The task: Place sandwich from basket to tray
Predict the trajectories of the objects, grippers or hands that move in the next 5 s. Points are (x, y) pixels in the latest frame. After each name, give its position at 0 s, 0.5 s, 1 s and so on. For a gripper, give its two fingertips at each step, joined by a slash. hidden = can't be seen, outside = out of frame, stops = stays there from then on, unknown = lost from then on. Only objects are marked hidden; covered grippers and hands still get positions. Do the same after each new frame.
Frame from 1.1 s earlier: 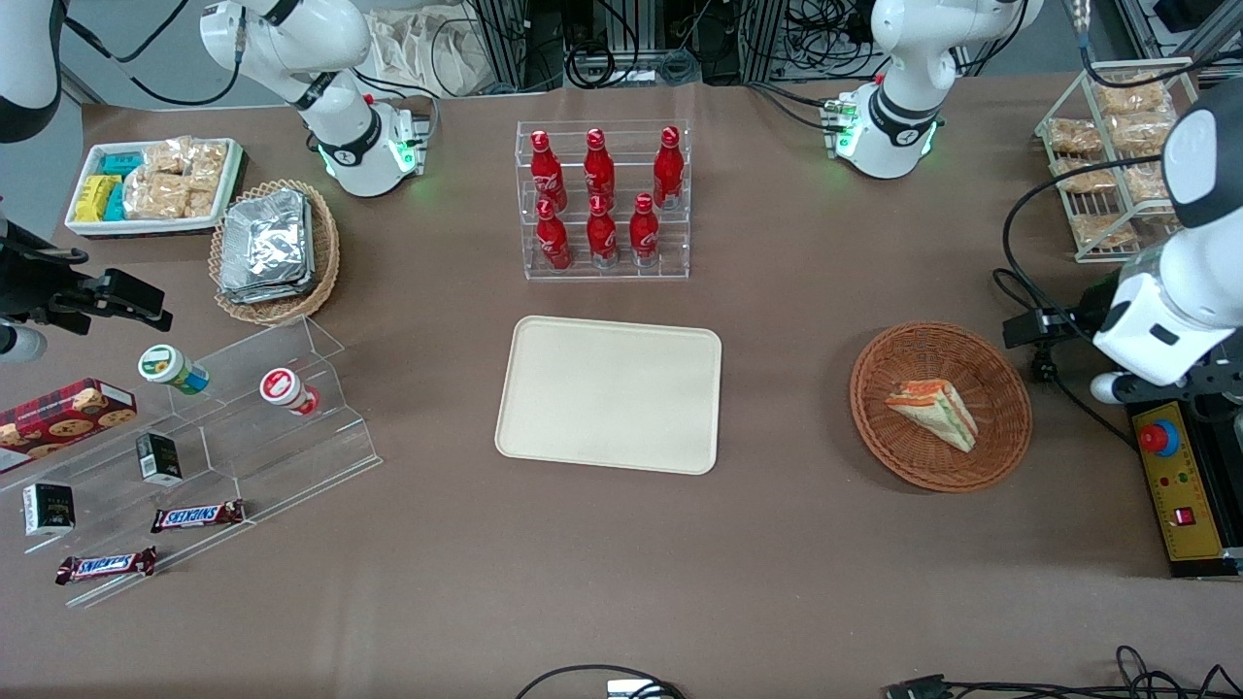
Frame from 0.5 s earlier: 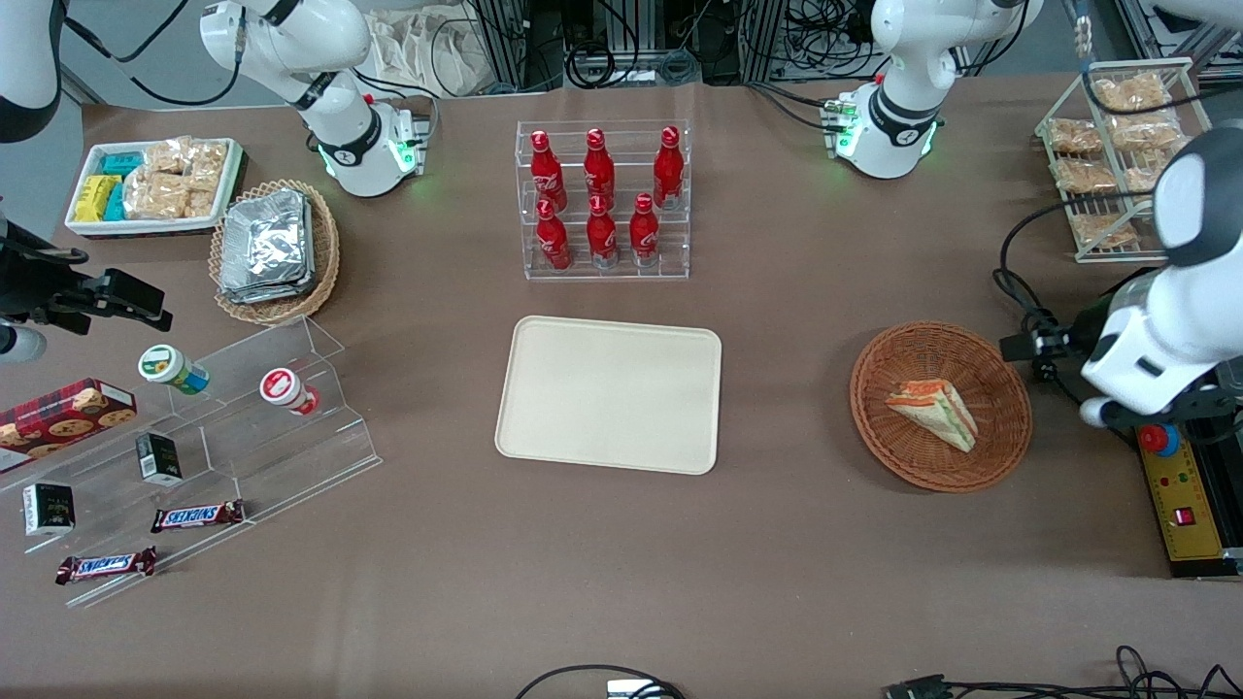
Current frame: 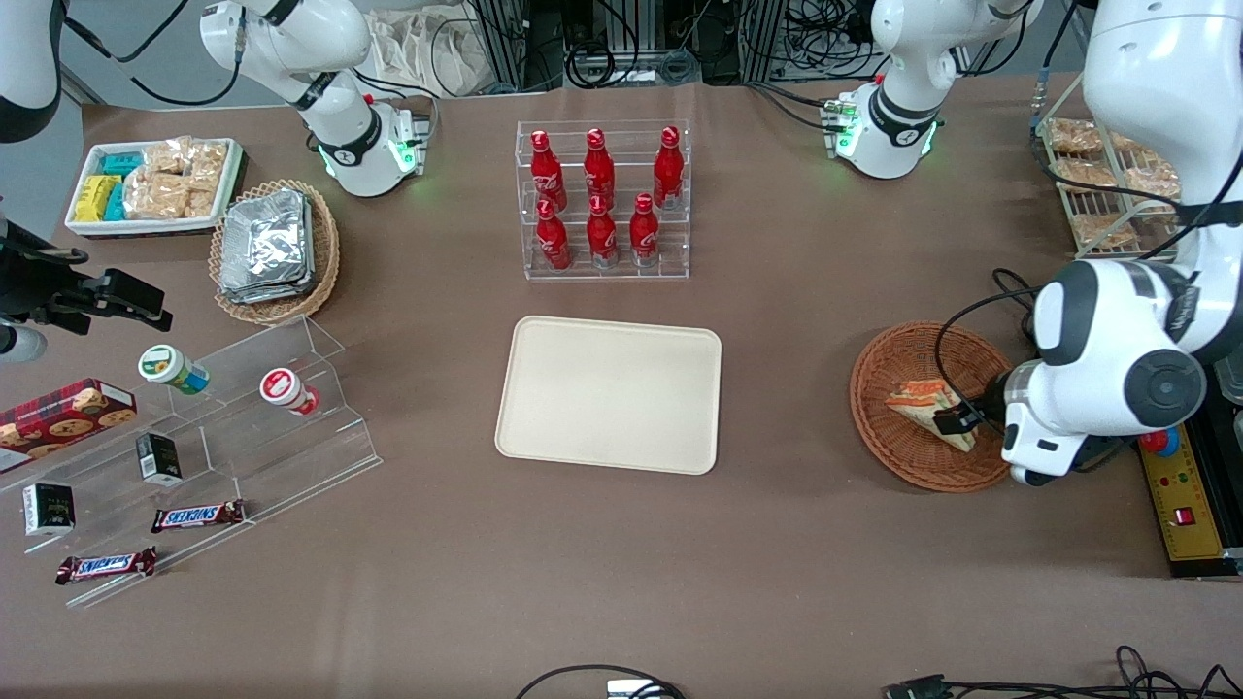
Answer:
wrapped triangular sandwich: (936, 412) (936, 412) (936, 411) (939, 402) (934, 408) (846, 403) hidden hidden hidden hidden (686, 412)
gripper: (942, 416)/(992, 387) (930, 421)/(969, 384) (927, 414)/(963, 375) (934, 406)/(951, 388) (955, 406)/(965, 399) (839, 398)/(851, 393) (718, 395)/(729, 394) (700, 400)/(711, 401) (687, 399)/(710, 401) (662, 396)/(714, 402) (697, 394)/(757, 398)

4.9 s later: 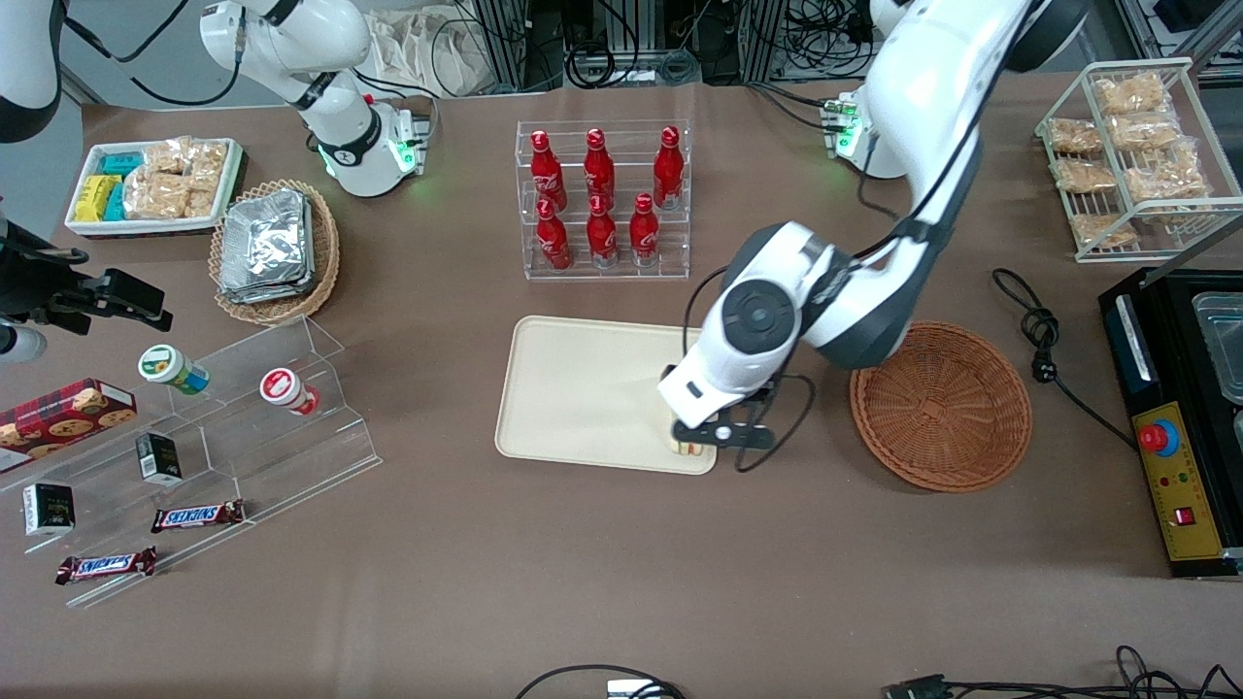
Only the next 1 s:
gripper: (687, 396)/(746, 401) (764, 341)/(826, 343) (951, 355)/(1021, 347)

